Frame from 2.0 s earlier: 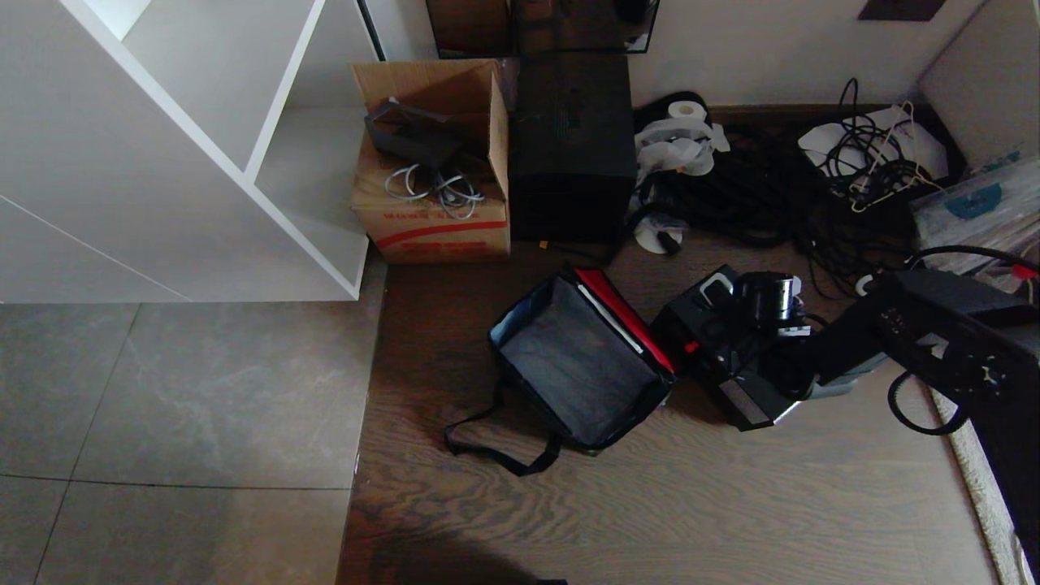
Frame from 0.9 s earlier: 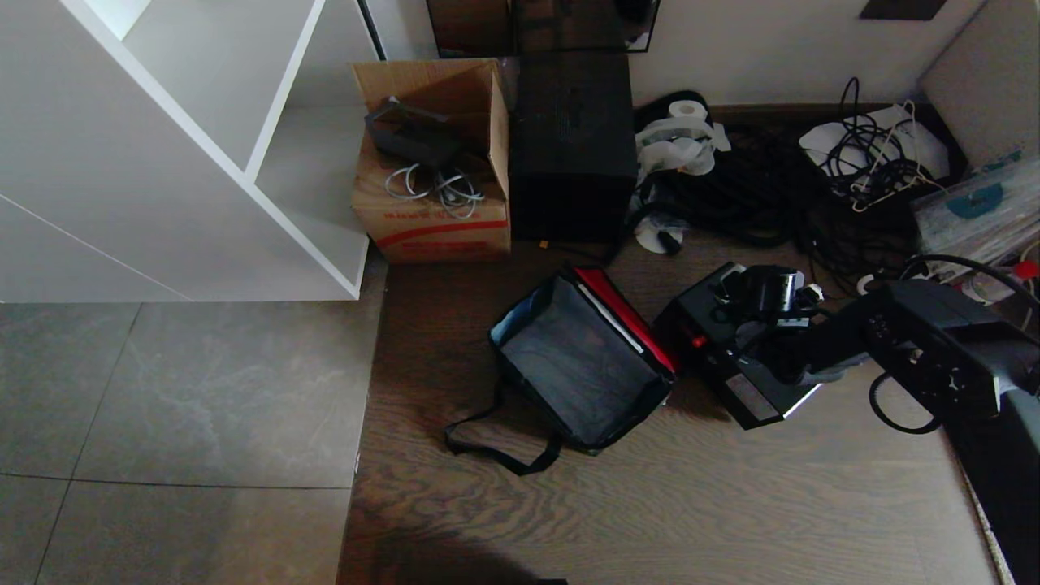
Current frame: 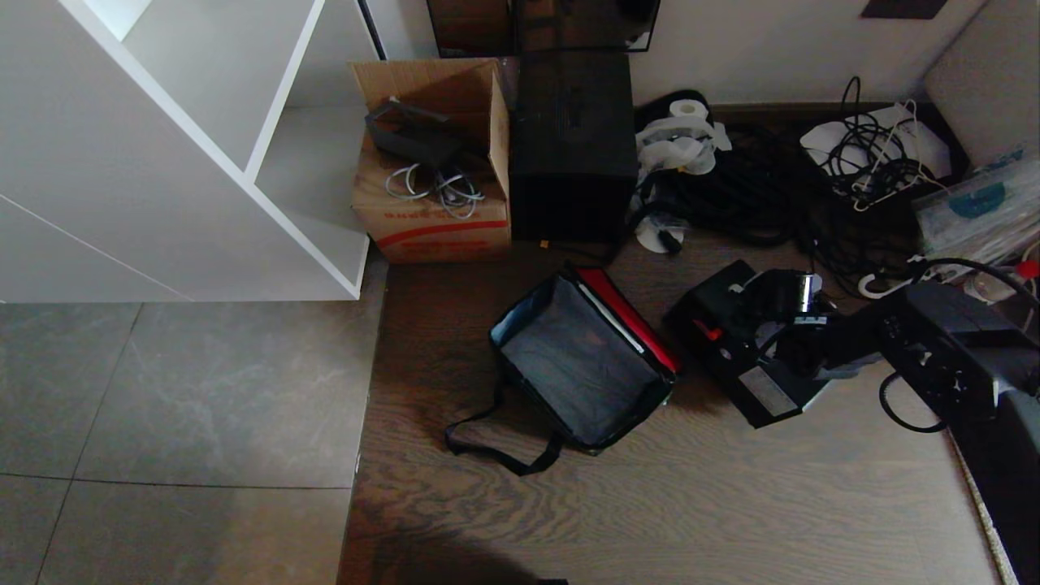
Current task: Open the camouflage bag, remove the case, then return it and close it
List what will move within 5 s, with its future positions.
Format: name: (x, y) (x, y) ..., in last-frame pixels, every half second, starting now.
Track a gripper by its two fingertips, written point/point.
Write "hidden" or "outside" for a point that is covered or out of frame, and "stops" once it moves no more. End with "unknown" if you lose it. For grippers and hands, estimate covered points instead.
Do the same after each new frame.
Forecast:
black case with handle: (748, 343) (770, 342) (800, 329) (825, 308) (798, 300) (771, 293) (743, 287) (710, 293) (682, 301) (650, 309) (629, 321)
robot's right gripper: (813, 323)/(843, 302) (829, 311)/(836, 306) (859, 274)/(867, 269) (883, 247)/(892, 241) (856, 231)/(866, 224) (817, 225)/(826, 219) (791, 227)/(799, 221) (761, 236)/(770, 230) (725, 243)/(734, 237) (692, 252)/(700, 246) (665, 266)/(672, 260)

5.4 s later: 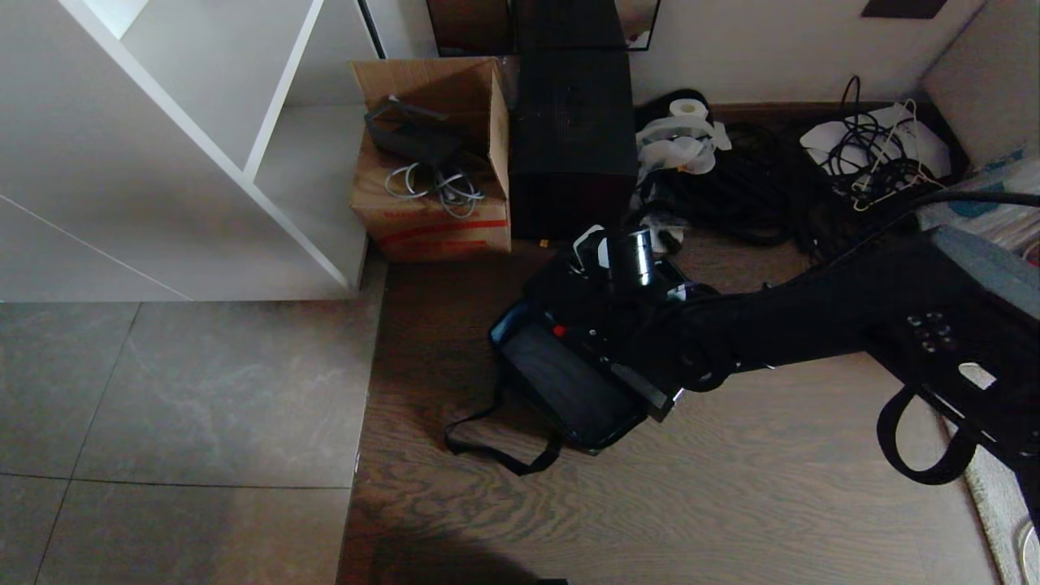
black case with handle: (611, 330) (596, 337) (586, 343) (580, 349) (578, 352) (576, 356) (576, 360) (577, 356) (575, 356) (575, 363) (577, 367)
robot's right gripper: (646, 273)/(653, 267) (626, 280)/(633, 274) (608, 287)/(615, 282) (600, 297)/(606, 292) (598, 305)/(605, 300) (594, 311)/(600, 306) (591, 319)/(597, 314) (591, 309)/(598, 305) (587, 312)/(593, 308) (578, 326)/(594, 317) (571, 349)/(608, 326)

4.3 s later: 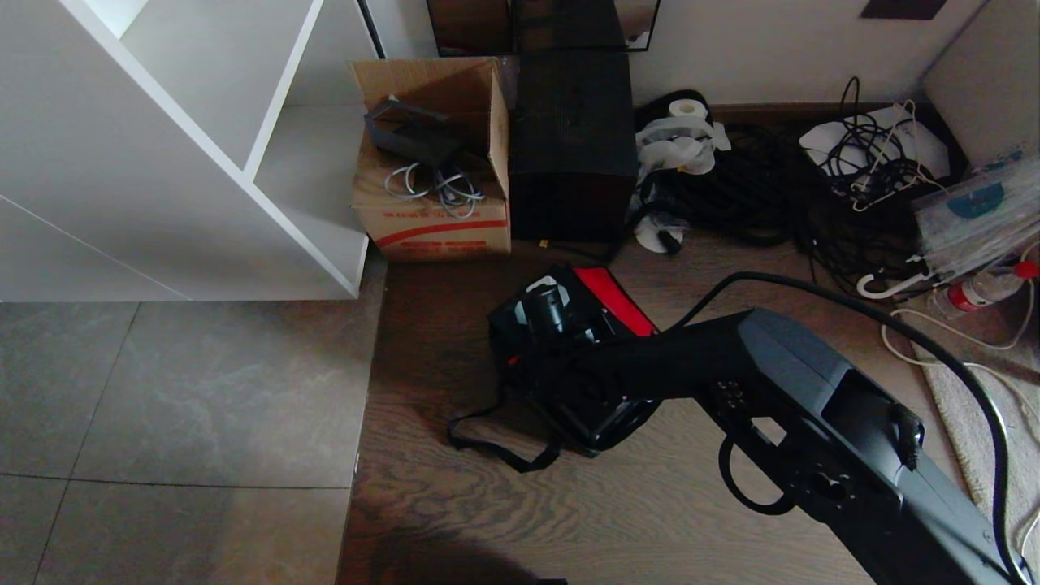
robot's right gripper: (584, 321)/(591, 317) (571, 342)/(603, 323) (589, 348)/(620, 327) (710, 335)/(712, 334) (860, 420)/(862, 420) (929, 506)/(931, 506) outside outside outside stops

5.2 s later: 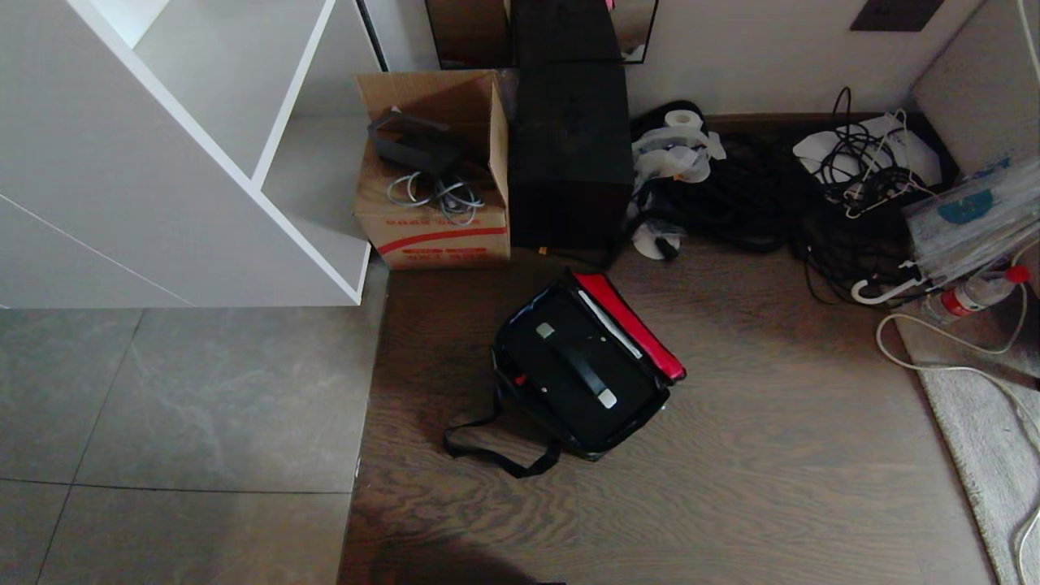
black case with handle: (577, 372) (578, 386) (578, 401) stops
camouflage bag with red-lined lid: (585, 367) (586, 381) (586, 396) stops
robot's right gripper: outside outside outside outside outside outside (809, 364)/(810, 365) (723, 353)/(749, 376) (675, 367)/(713, 394) (661, 382)/(705, 410) (657, 377)/(702, 408)

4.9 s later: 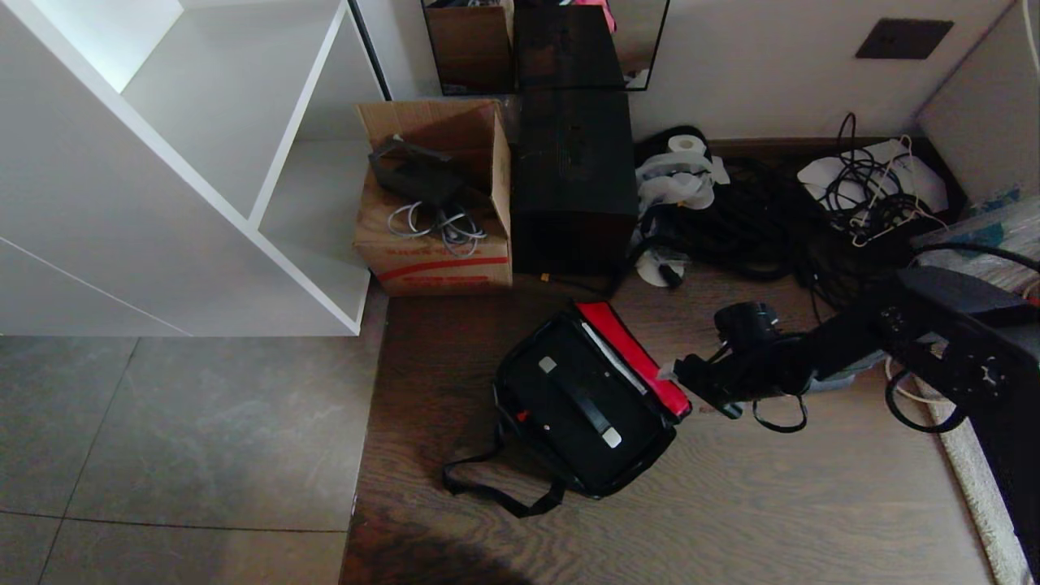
black case with handle: (579, 406) (579, 406) (579, 405) (581, 394) (584, 379) stops
camouflage bag with red-lined lid: (587, 401) (587, 401) (587, 400) (589, 389) (590, 372) (591, 362) stops
robot's right gripper: (658, 380)/(704, 409) (662, 367)/(708, 400) (667, 360)/(714, 393) (669, 360)/(717, 395) (673, 357)/(720, 391) (676, 355)/(723, 391) (680, 347)/(723, 390) (667, 343)/(708, 389) (668, 340)/(703, 385) (682, 353)/(688, 361) (692, 353)/(693, 354)

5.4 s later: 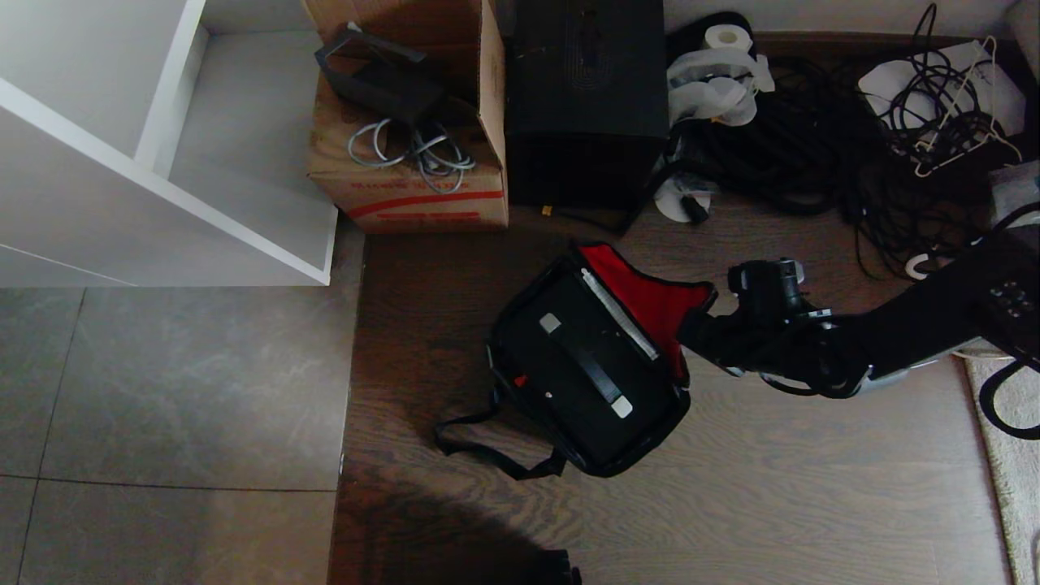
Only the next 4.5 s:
robot's right gripper: (677, 341)/(678, 341) (656, 353)/(657, 354) (650, 392)/(651, 392) (709, 357)/(710, 358) (714, 373)/(743, 391) (695, 359)/(735, 395) (678, 343)/(716, 387) (669, 346)/(707, 394) (678, 357)/(696, 378) (690, 359)/(692, 361)

